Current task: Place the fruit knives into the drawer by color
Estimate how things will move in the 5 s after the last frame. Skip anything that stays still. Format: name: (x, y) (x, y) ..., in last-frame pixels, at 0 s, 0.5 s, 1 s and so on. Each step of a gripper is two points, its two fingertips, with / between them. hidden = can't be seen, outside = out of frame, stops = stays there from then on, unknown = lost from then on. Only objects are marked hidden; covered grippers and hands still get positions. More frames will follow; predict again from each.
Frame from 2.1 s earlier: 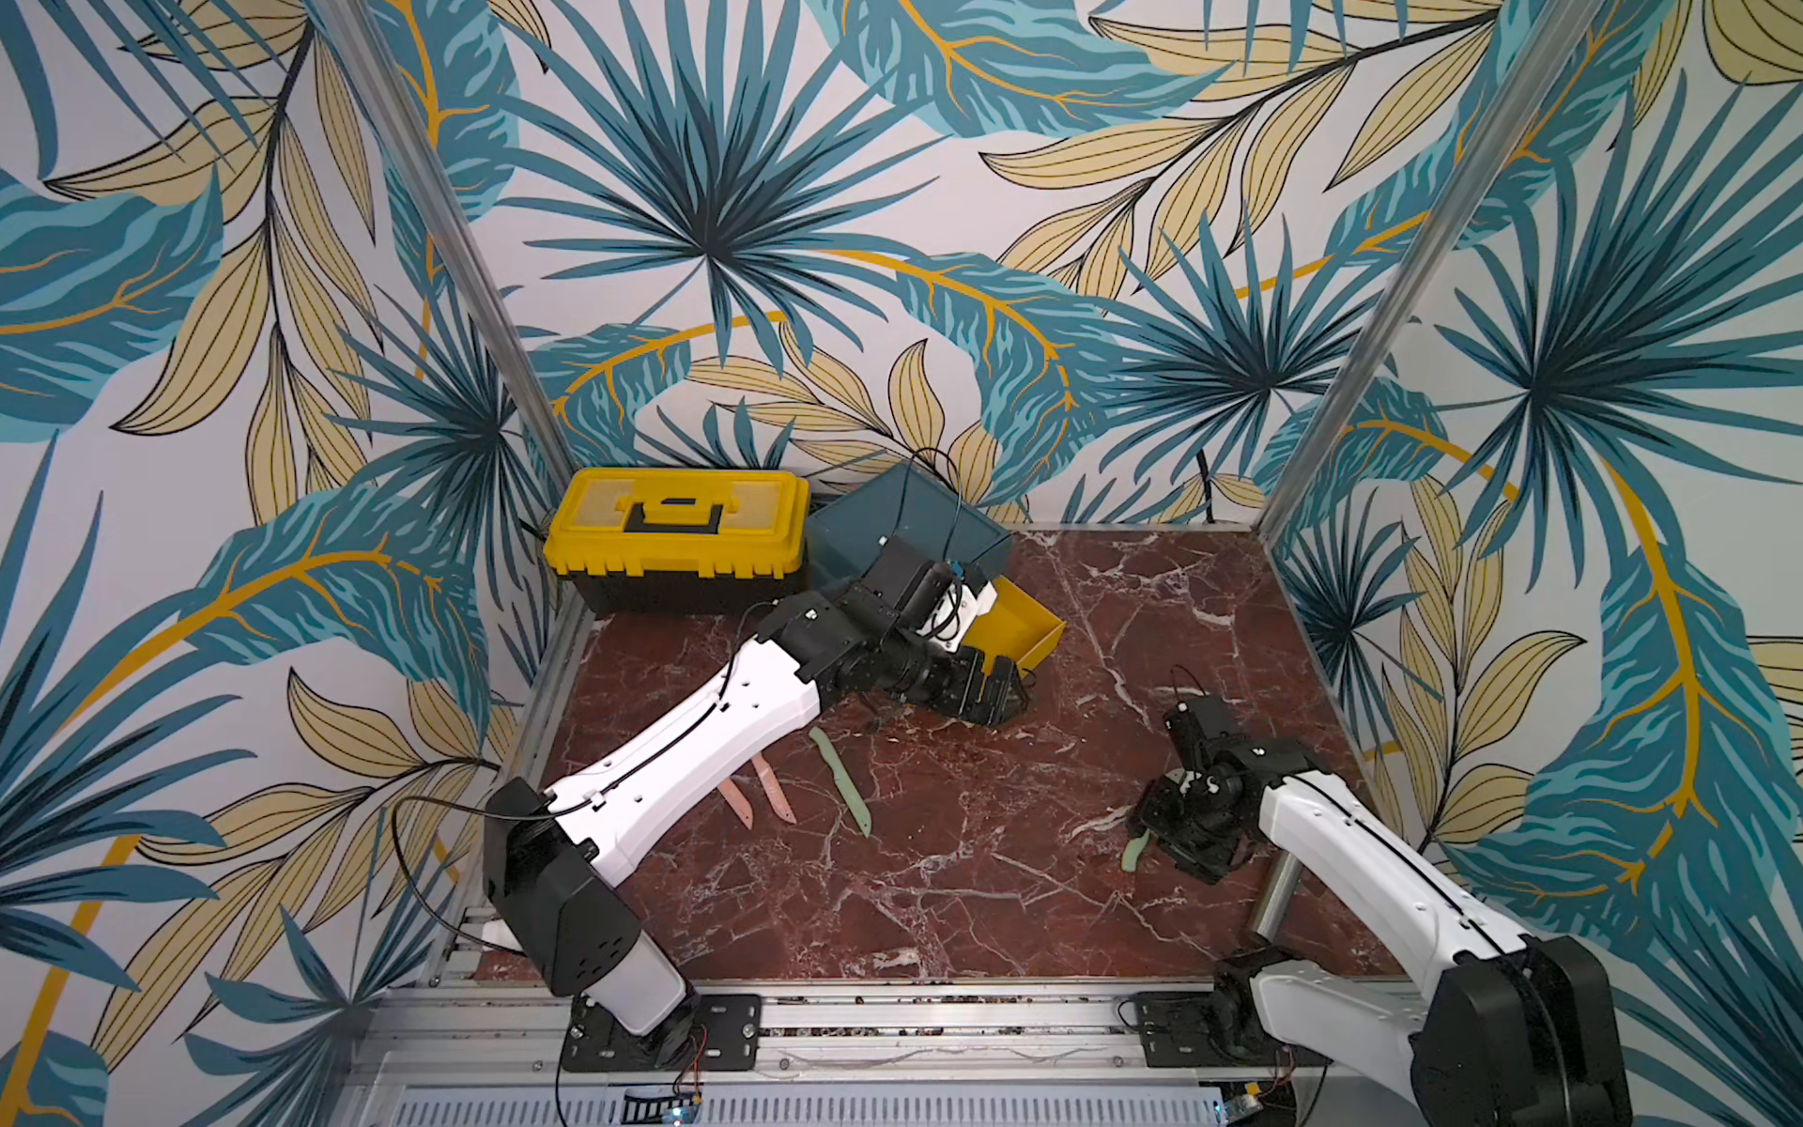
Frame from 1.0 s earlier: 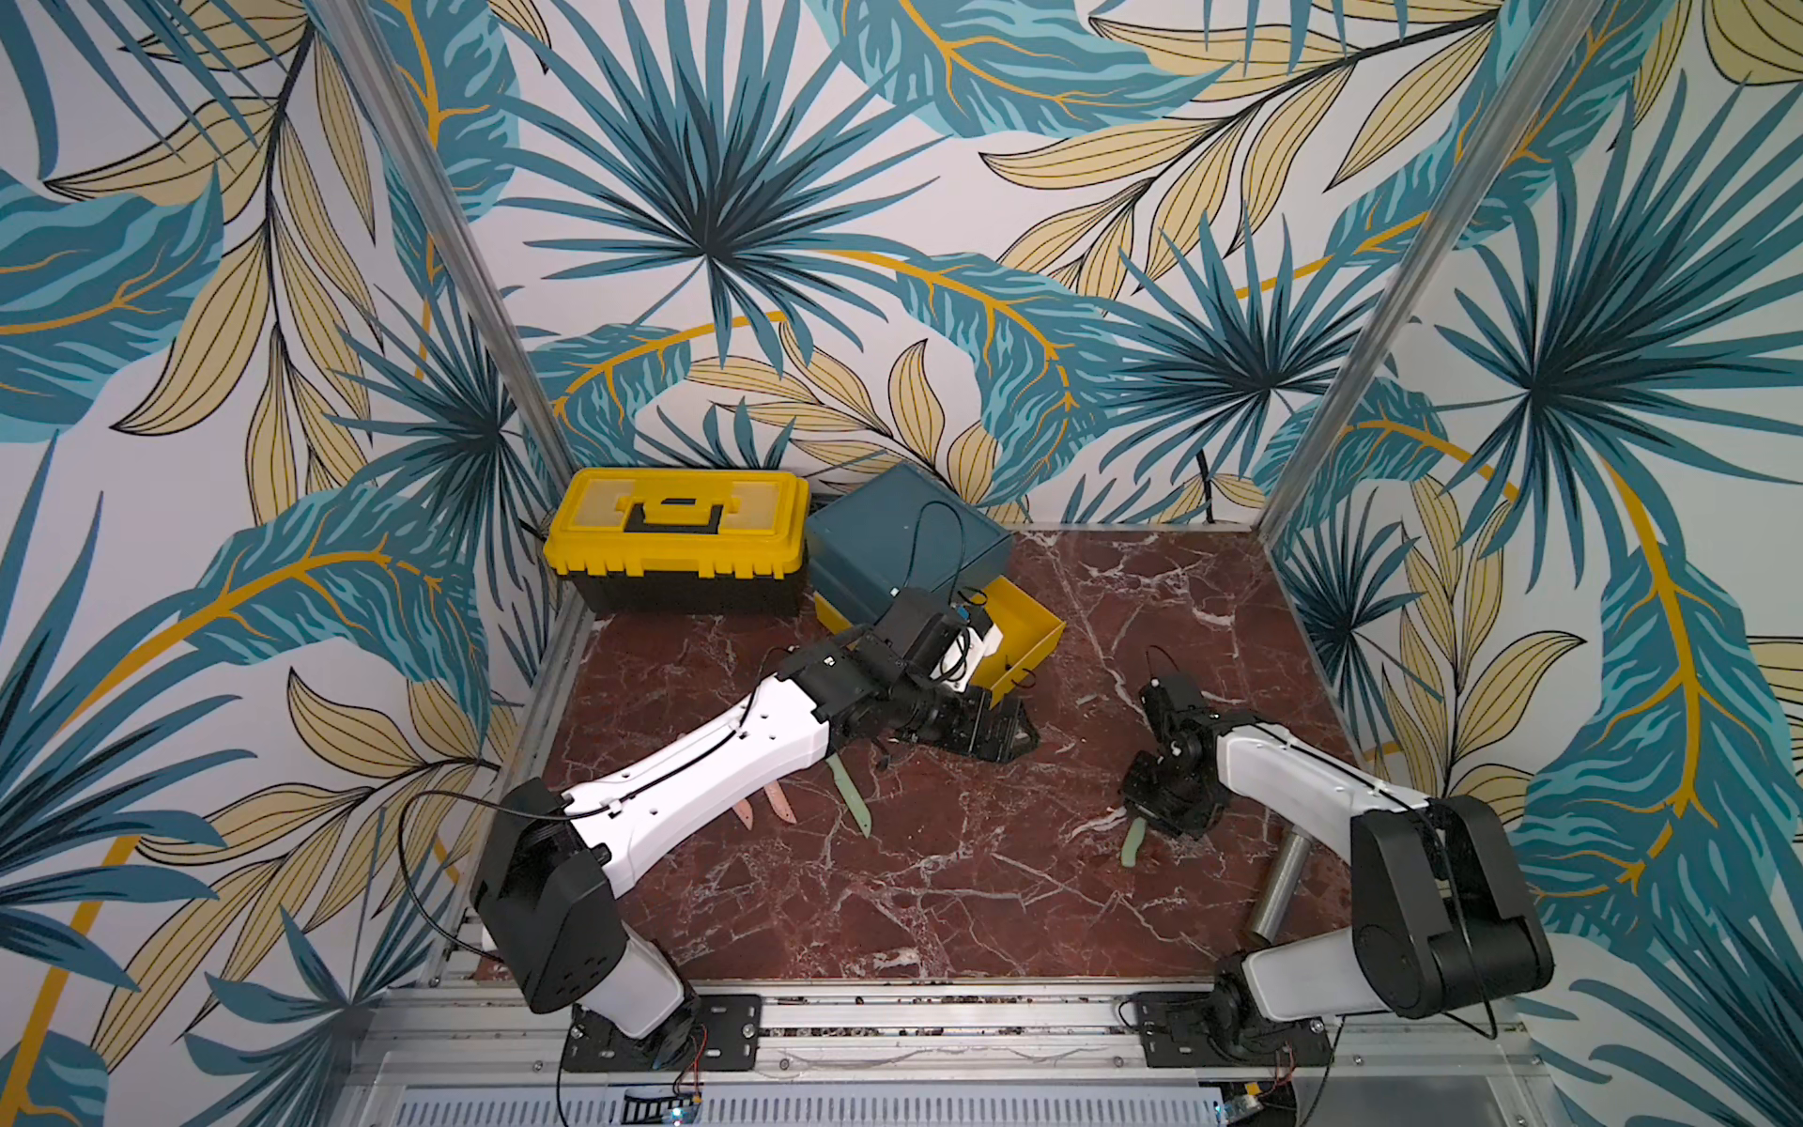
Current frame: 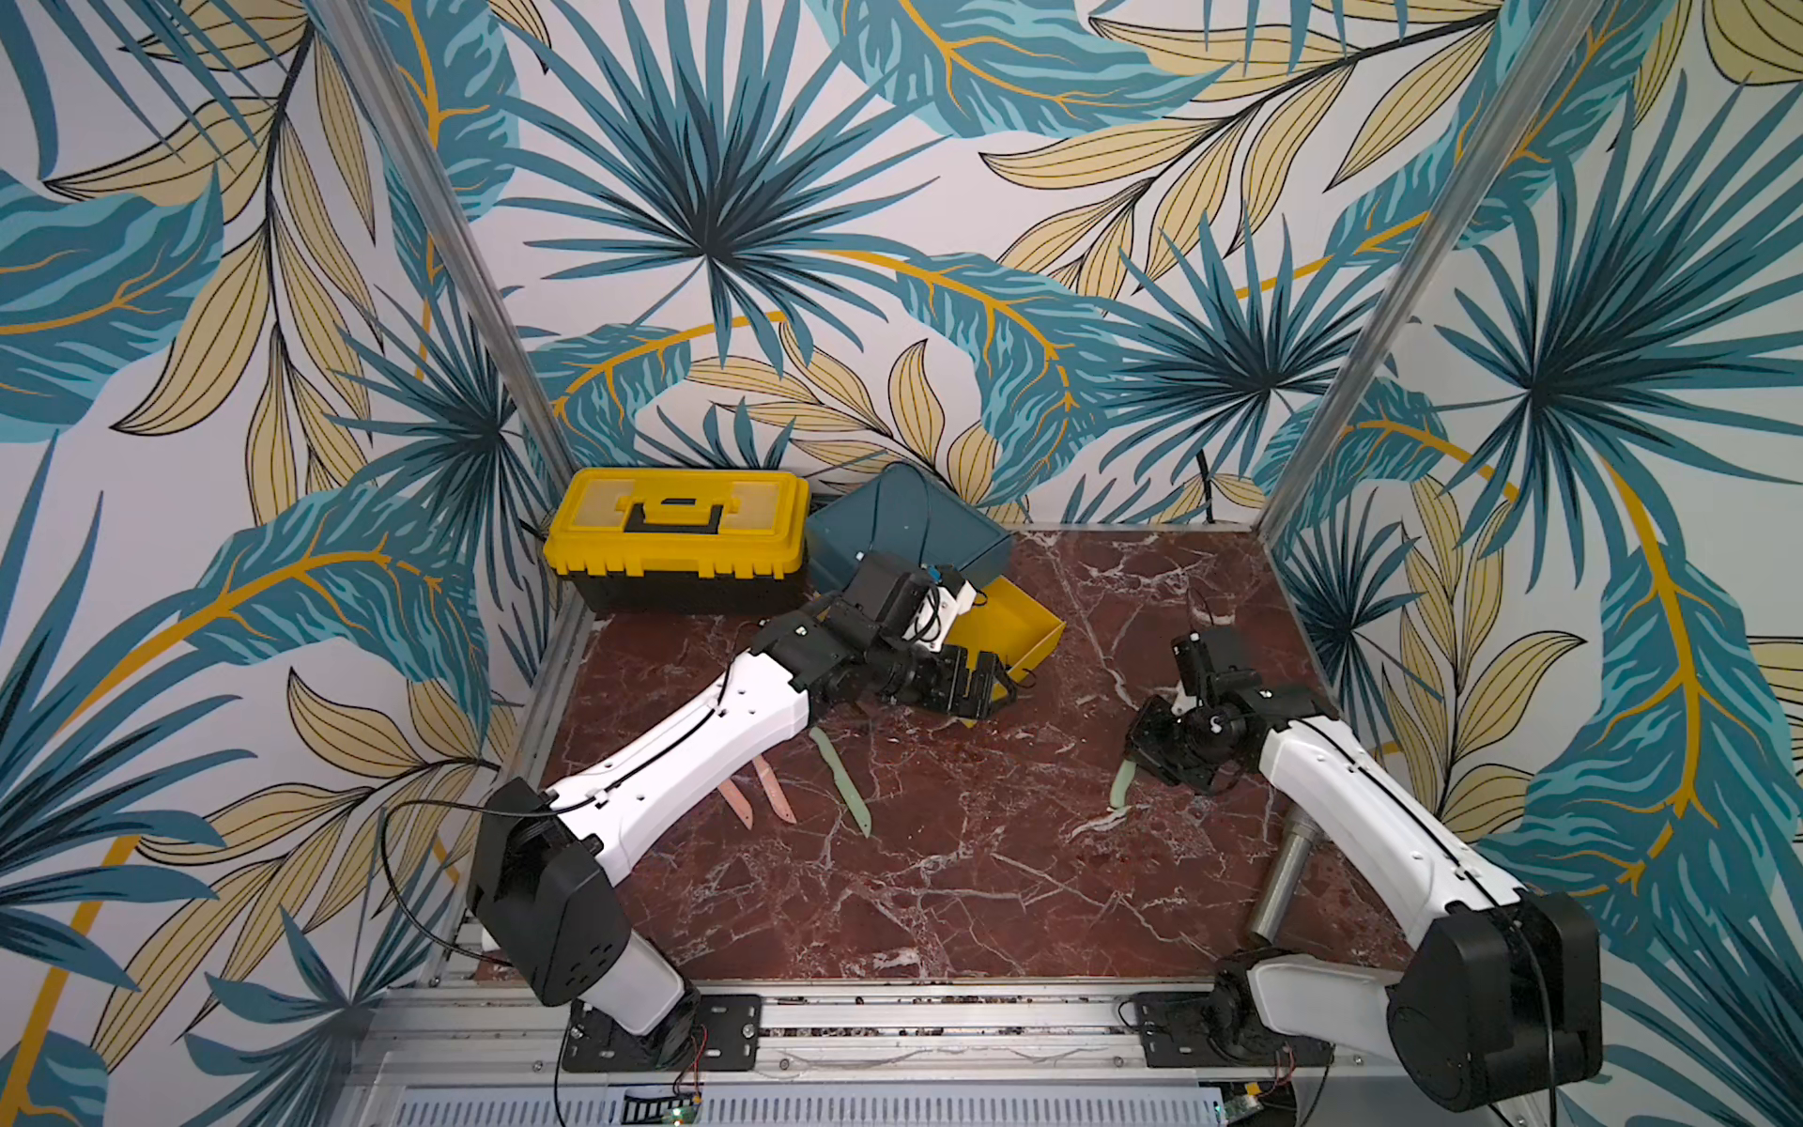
green fruit knife: (1130, 769) (1064, 658) (1001, 638) (992, 656) stops
green fruit knife: (842, 780) (842, 780) (842, 780) (842, 780) (842, 780) (844, 780) (850, 783) (848, 790) (878, 779) (901, 755) (955, 690)
robot's left gripper: (951, 685)/(1015, 694) (918, 611)/(980, 613) (906, 643)/(969, 643) (846, 729)/(917, 712) (812, 792)/(872, 758) (833, 771)/(860, 754) (837, 771)/(849, 763) (841, 772)/(849, 767) (867, 754)/(877, 751) (903, 718)/(914, 719) (962, 647)/(972, 653)
robot's right gripper: (1127, 753)/(1135, 760) (1052, 643)/(1059, 650) (994, 607)/(1011, 628) (1000, 593)/(1025, 621) (972, 688)/(1013, 718) (961, 713)/(1004, 736) (962, 716)/(1006, 737) (964, 725)/(1010, 747) (971, 726)/(1021, 748) (987, 725)/(1041, 748) (1012, 739)/(1068, 768)

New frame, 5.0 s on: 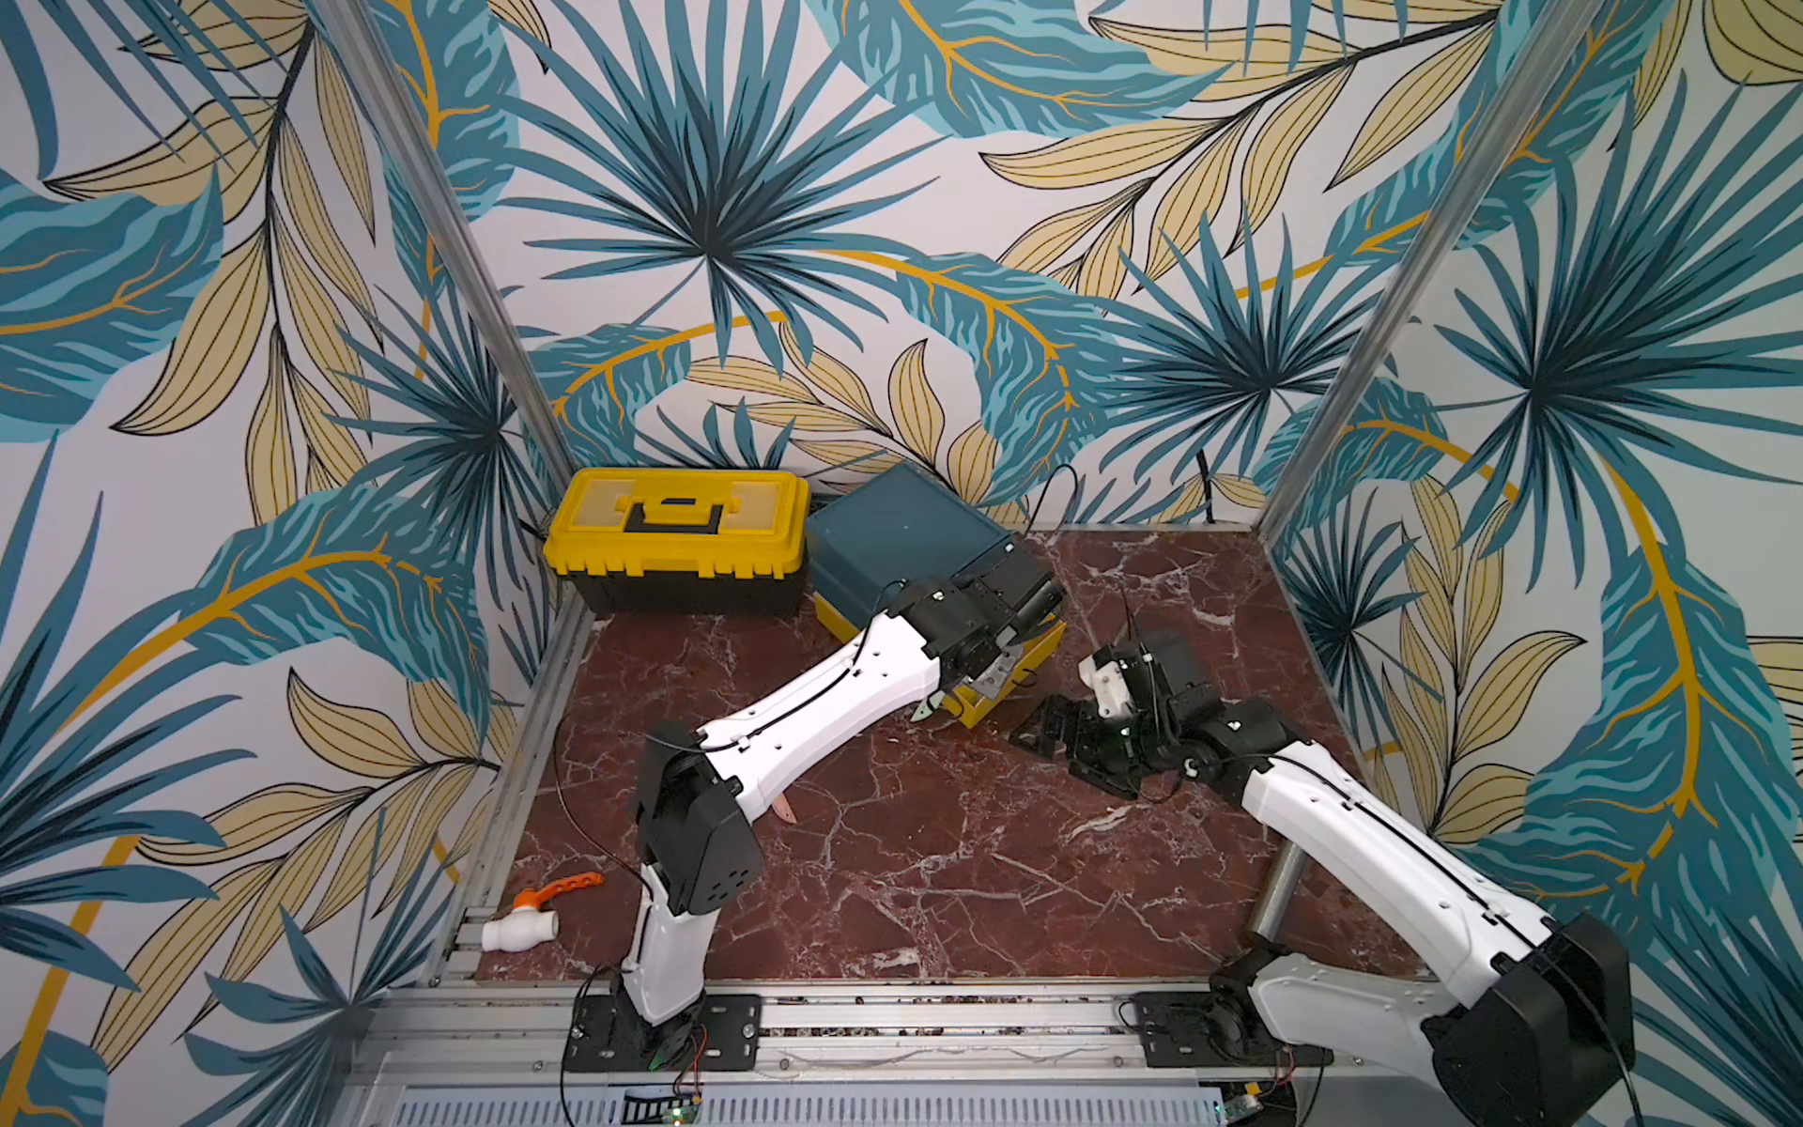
green fruit knife: (955, 690) (976, 669) (978, 647) (976, 641) (975, 640) hidden hidden hidden hidden hidden hidden
yellow drawer with loop handle: (972, 645) (972, 645) (972, 645) (971, 644) (961, 637) (923, 609) (911, 601) stops
robot's left gripper: (962, 647)/(972, 653) (1007, 603)/(1016, 610) (980, 543)/(1046, 587) (881, 513)/(882, 513) (885, 541)/(885, 541) stops
robot's right gripper: (1012, 739)/(1068, 768) (1022, 739)/(1078, 772) (1050, 725)/(1060, 735) (1031, 691)/(1032, 692) (1009, 667)/(1010, 668) (973, 629)/(973, 630) (959, 622)/(960, 623) (961, 632)/(976, 667) (958, 641)/(967, 667) (958, 639)/(961, 650) (957, 640)/(958, 643)

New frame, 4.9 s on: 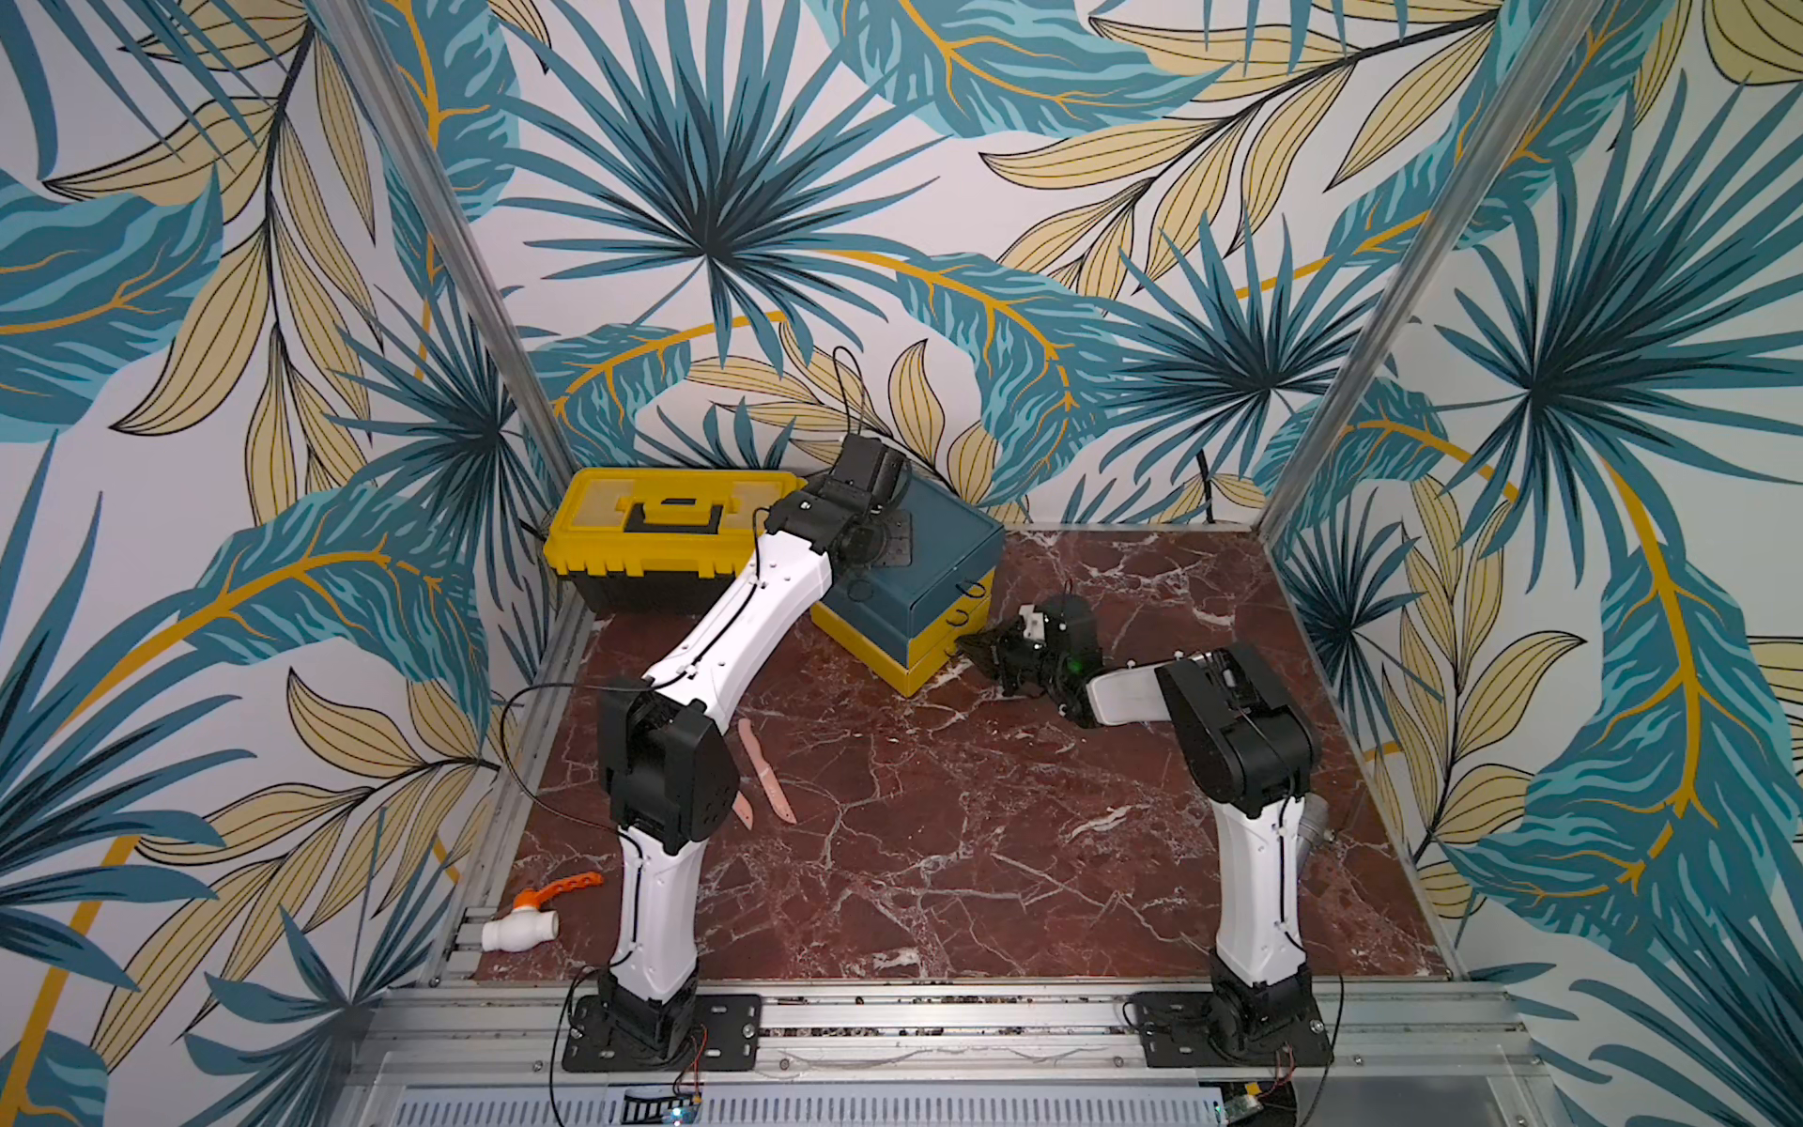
yellow drawer with loop handle: (907, 631) (916, 637) (947, 666) (952, 675) stops
robot's left gripper: (885, 547)/(886, 547) (883, 551)/(884, 551) (883, 553)/(883, 553) (885, 554)/(886, 554) (816, 593)/(892, 586) (733, 695)/(813, 676) (740, 784)/(788, 756) (755, 776)/(788, 754) (752, 768)/(777, 751) stops
robot's right gripper: (957, 640)/(958, 643) (964, 652)/(965, 655) (997, 693)/(998, 695) (1011, 711)/(1018, 728) (1025, 701)/(1055, 748) (1035, 698)/(1072, 739) (997, 718)/(1039, 750) (995, 723)/(1038, 756) (993, 732)/(1038, 764) stops

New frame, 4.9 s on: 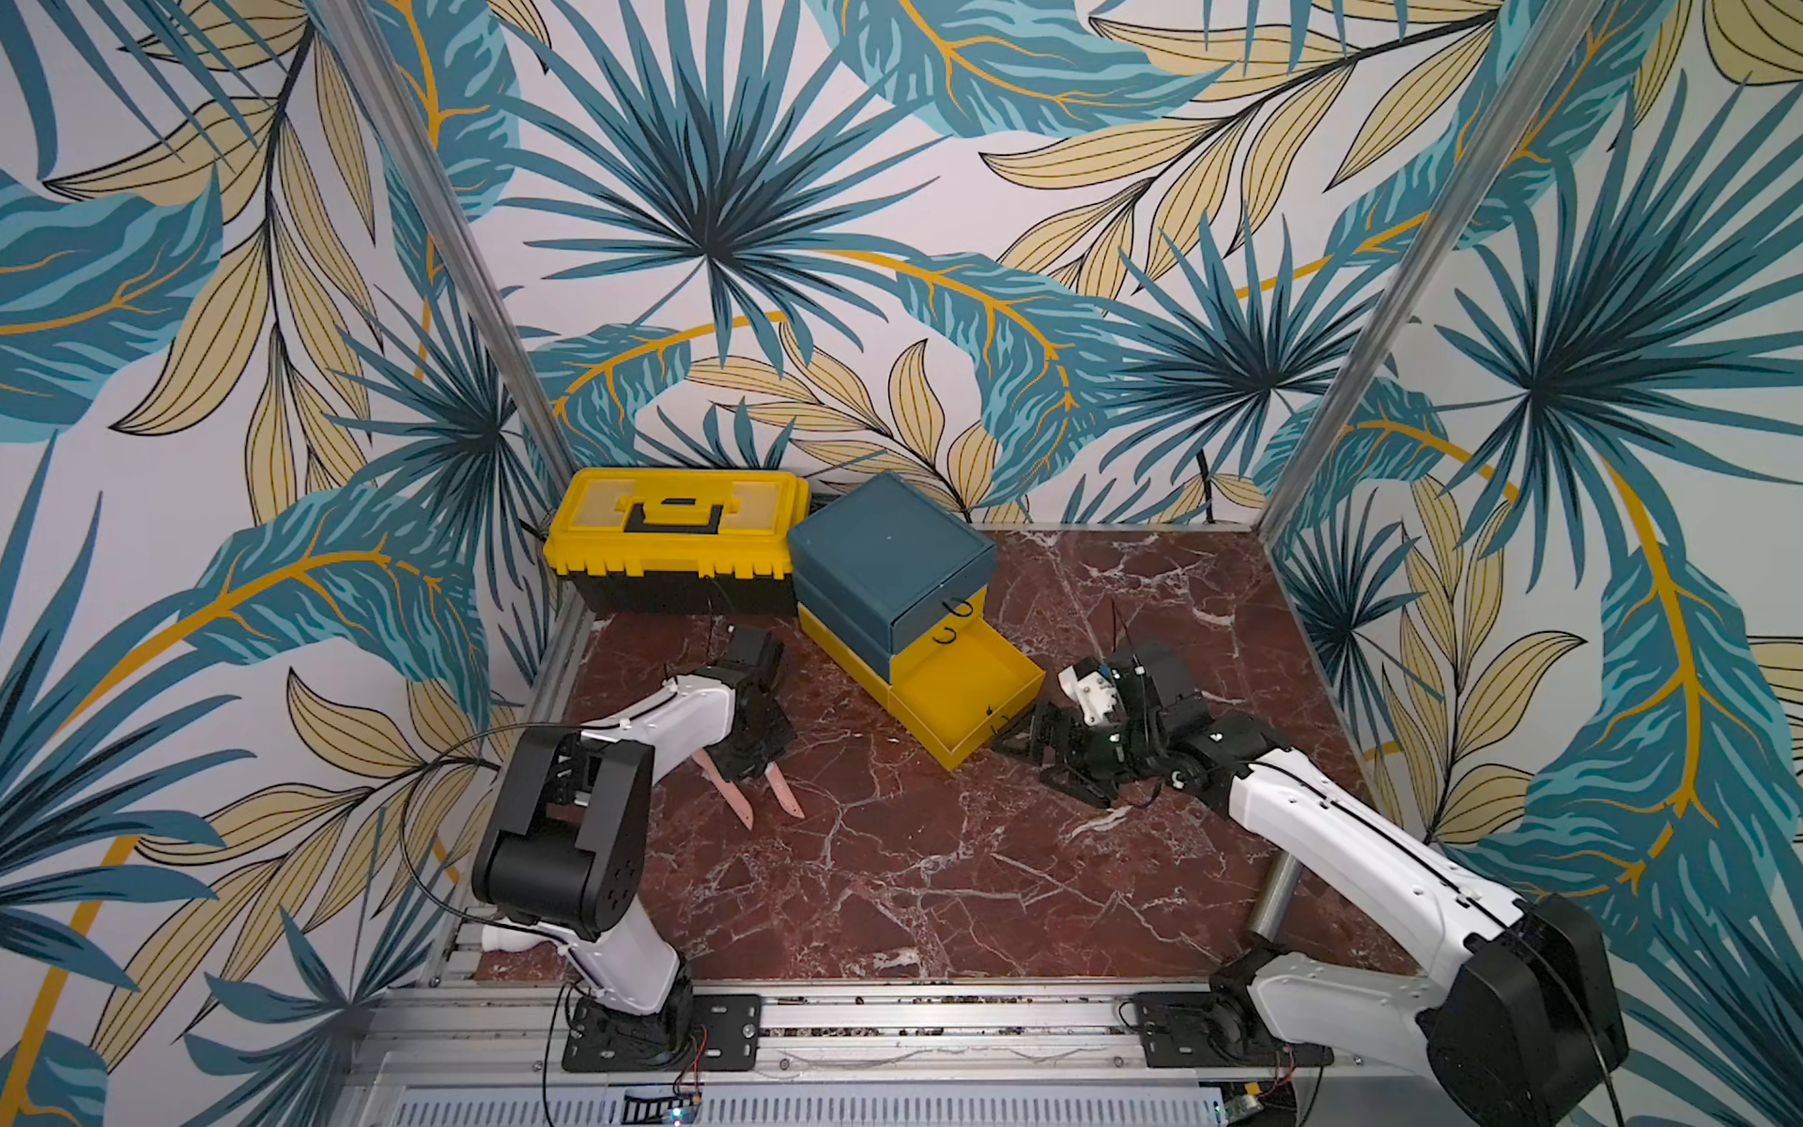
pink fruit knife: (772, 772) (774, 785) (780, 792) (780, 792) (780, 792) (780, 792) (789, 786) (795, 789) (809, 801) stops
robot's left gripper: (760, 761)/(767, 756) (768, 770)/(776, 767) (797, 741)/(808, 738) (750, 785)/(800, 768) (766, 794)/(808, 776) (770, 787)/(796, 774) (779, 775)/(789, 770) (783, 772)/(792, 768) (796, 788)/(808, 785) stops

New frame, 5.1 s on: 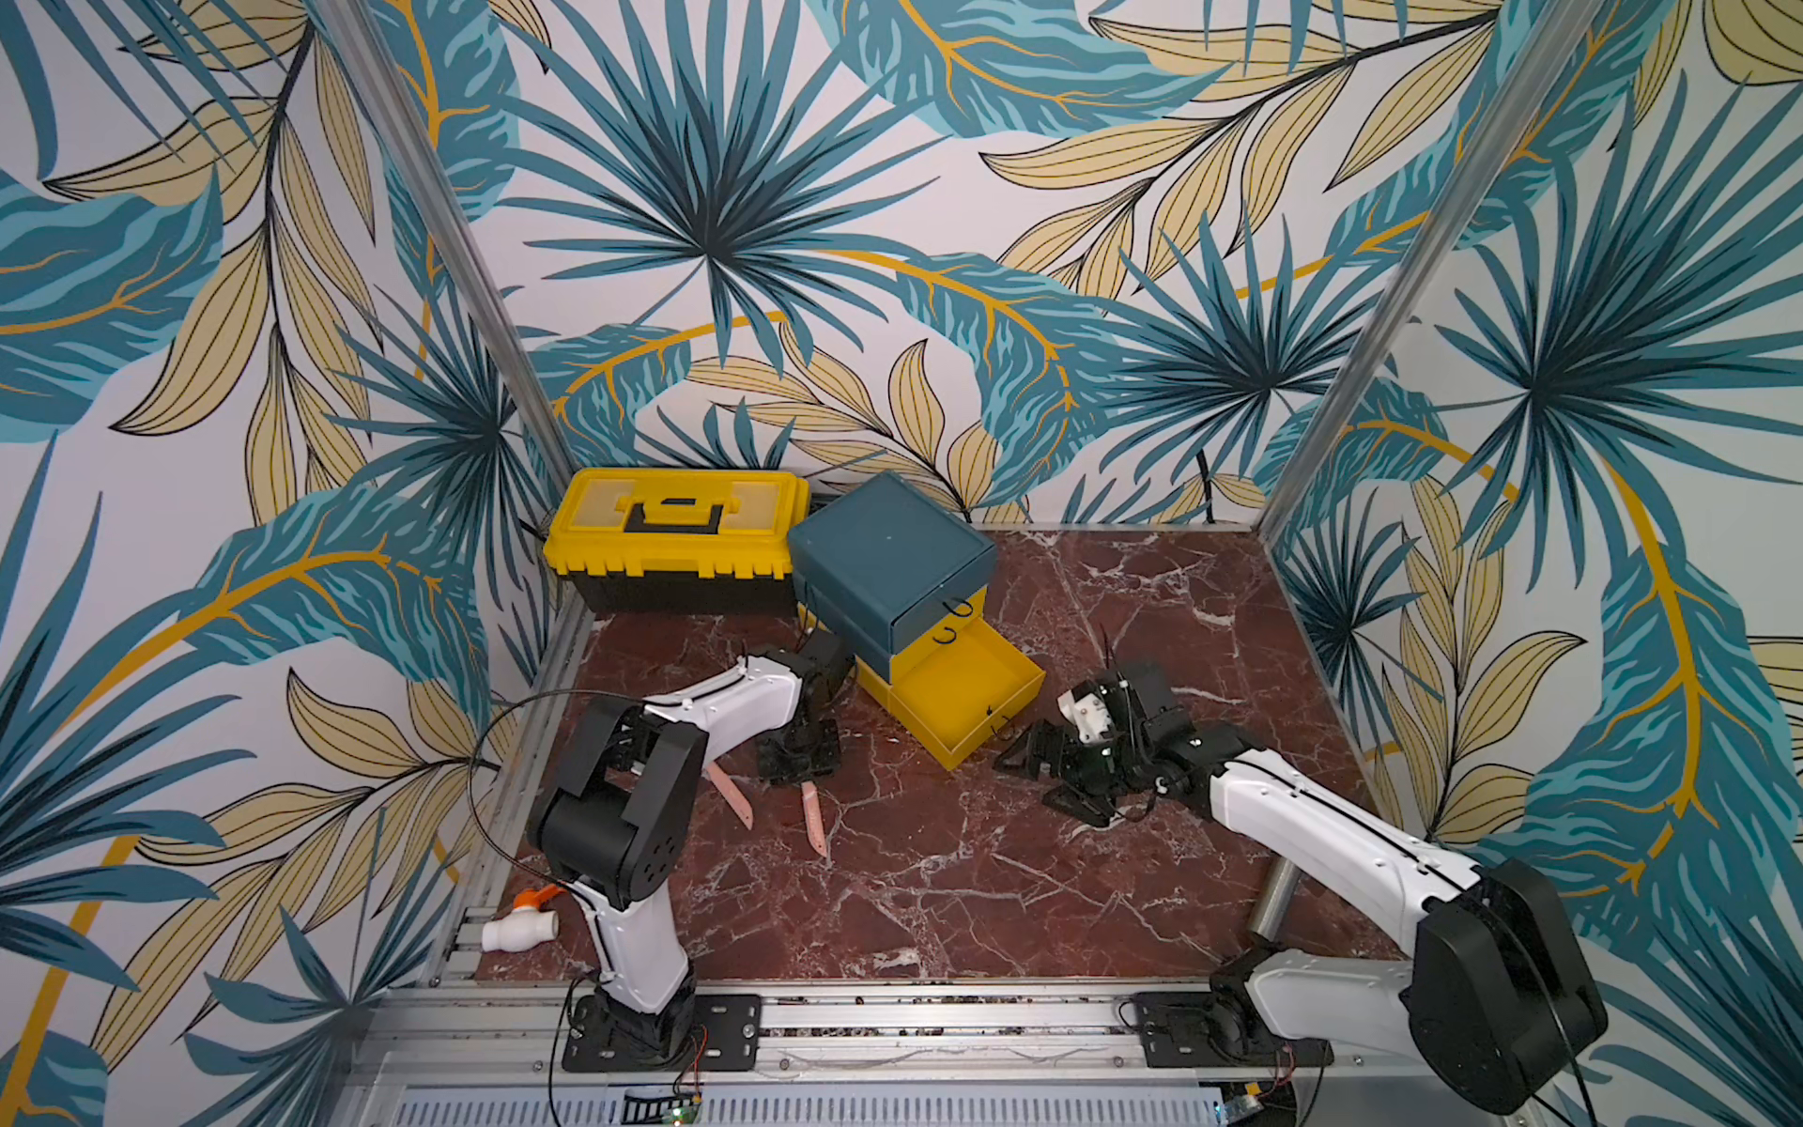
pink fruit knife: (811, 803) (809, 803) (809, 807) (859, 798) (944, 719) (965, 708) (964, 703) (964, 702) hidden hidden hidden
robot's left gripper: (793, 785)/(817, 781) (802, 782)/(811, 781) (804, 787)/(813, 787) (863, 773)/(872, 775) (956, 690)/(964, 694) (951, 663)/(997, 689) (897, 647)/(971, 676) (730, 780)/(813, 774) (691, 819)/(754, 777) (703, 783)/(740, 749) (711, 778)/(740, 751)
robot's right gripper: (995, 765)/(1041, 800) (997, 766)/(1043, 800) (999, 766)/(1045, 799) (1003, 763)/(1049, 797) (1020, 768)/(1066, 803) (1028, 775)/(1075, 812) (1012, 747)/(1051, 784) (914, 766)/(957, 783) (871, 766)/(917, 777) (873, 770)/(920, 781) (877, 779)/(926, 790)

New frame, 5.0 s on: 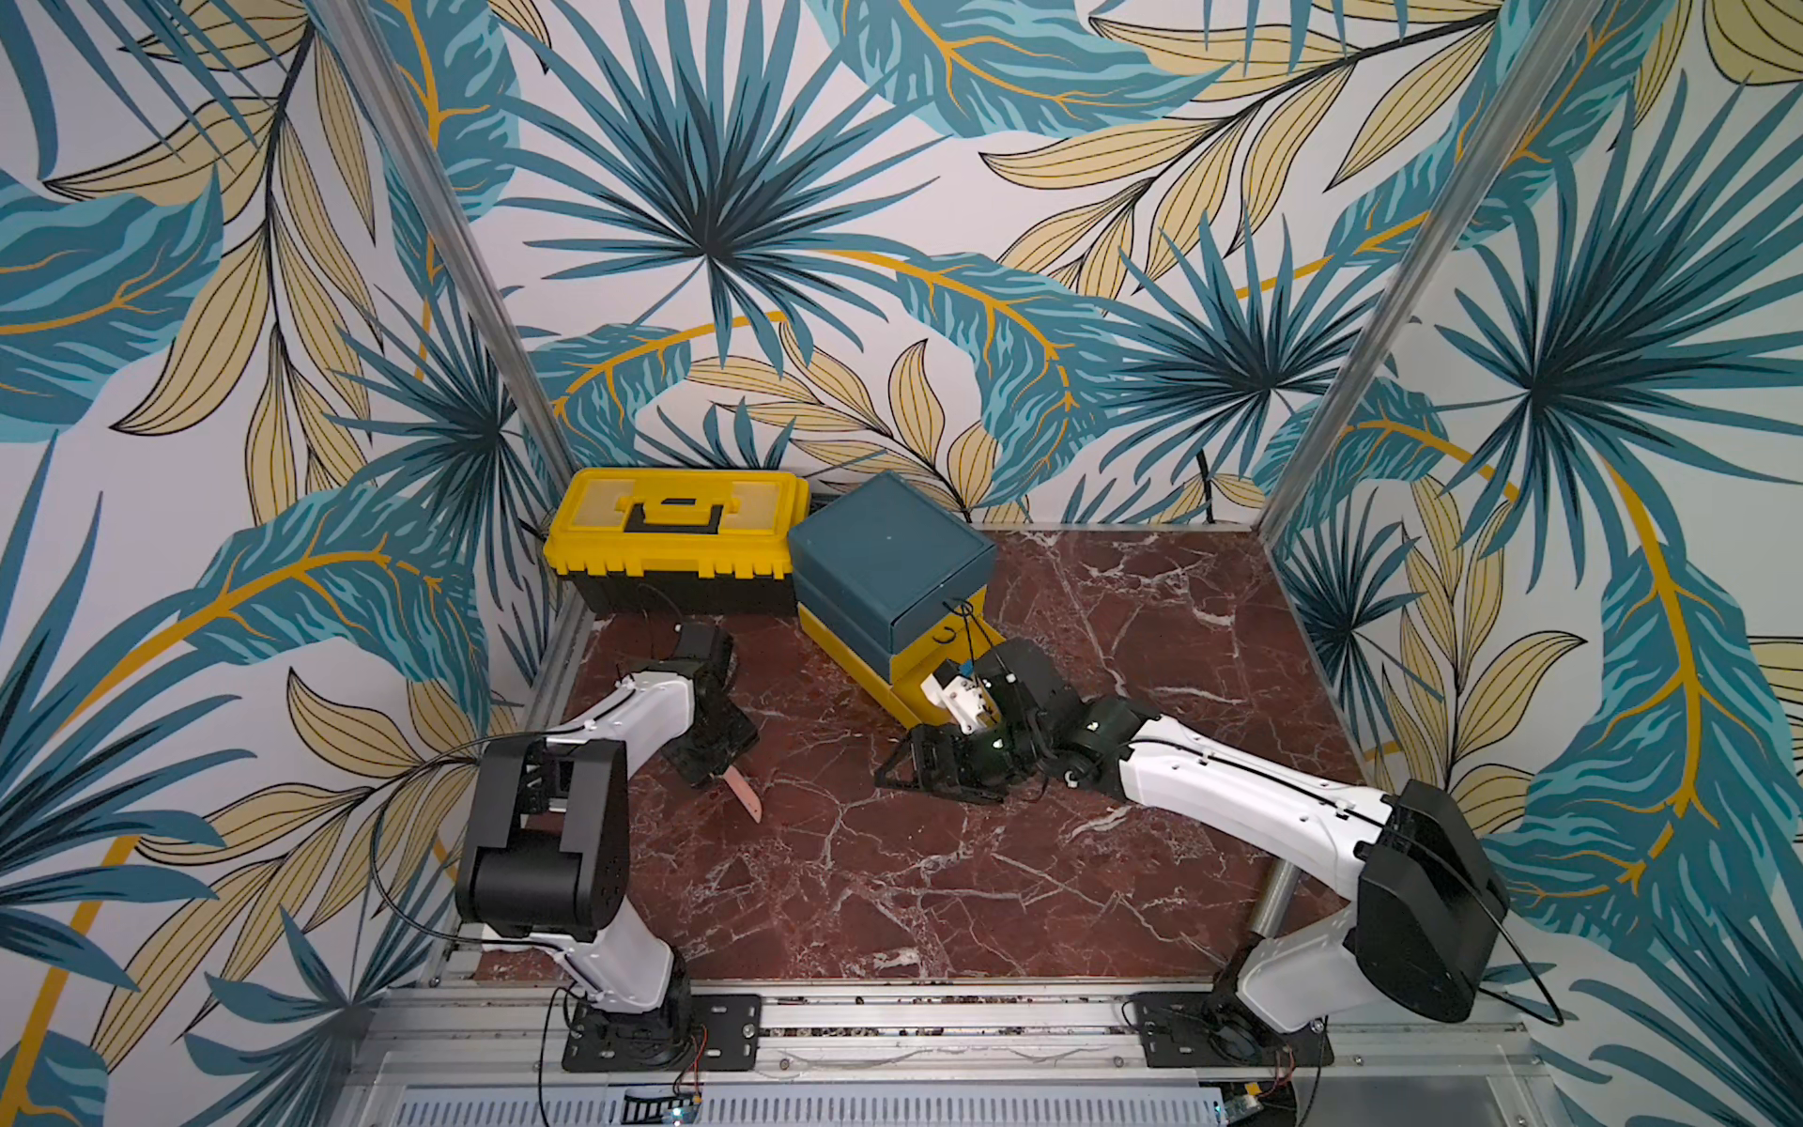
pink fruit knife: (730, 775) (730, 775) (732, 772) (735, 769) (785, 778) (863, 800) (922, 776) (952, 729) (972, 713) stops
robot's left gripper: (711, 778)/(740, 751) (717, 771)/(733, 757) (721, 767)/(730, 760) (724, 763)/(734, 756) (774, 763)/(785, 758) (855, 783)/(867, 782) (929, 750)/(942, 752) (964, 693)/(974, 699) (954, 668)/(1004, 699) (960, 558)/(967, 561) (886, 553)/(887, 554)
robot's right gripper: (877, 780)/(926, 790) (877, 781)/(928, 792) (880, 787)/(931, 798) (882, 783)/(933, 792) (921, 749)/(972, 764) (970, 758)/(1022, 779) (993, 763)/(1046, 786) (1005, 759)/(1058, 785) (1007, 759)/(1060, 787) (1032, 779)/(1033, 779) (1023, 751)/(1023, 752)

